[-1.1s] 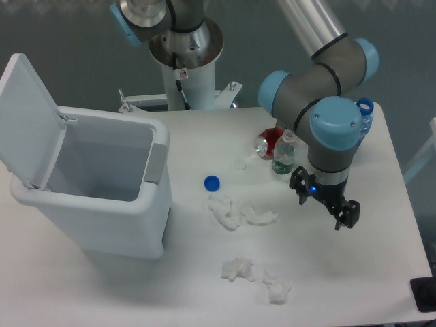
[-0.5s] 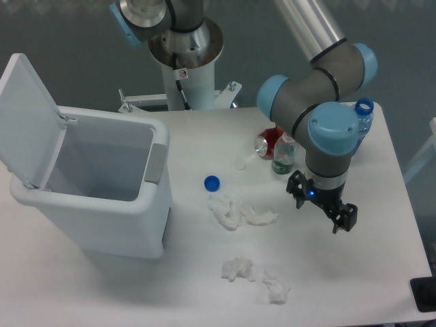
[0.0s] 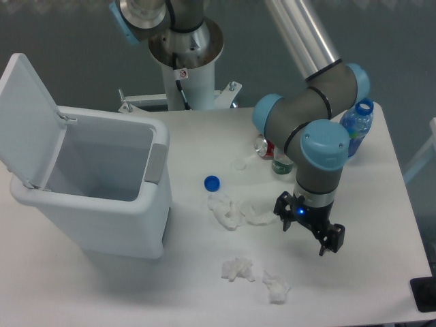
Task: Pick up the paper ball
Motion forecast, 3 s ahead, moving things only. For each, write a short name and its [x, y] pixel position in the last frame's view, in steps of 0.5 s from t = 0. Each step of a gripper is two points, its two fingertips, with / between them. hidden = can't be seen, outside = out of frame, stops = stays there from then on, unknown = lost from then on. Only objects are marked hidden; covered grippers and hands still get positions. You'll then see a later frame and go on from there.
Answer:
crumpled white paper ball: [277, 289] [277, 289] [276, 289] [276, 289] [294, 272] [311, 251] [319, 221]
gripper: [321, 252]/[287, 230] [309, 286]/[275, 263] [292, 293]/[262, 271] [283, 290]/[269, 279] [283, 283]/[280, 281] [313, 250]/[311, 249] [324, 207]/[323, 206]

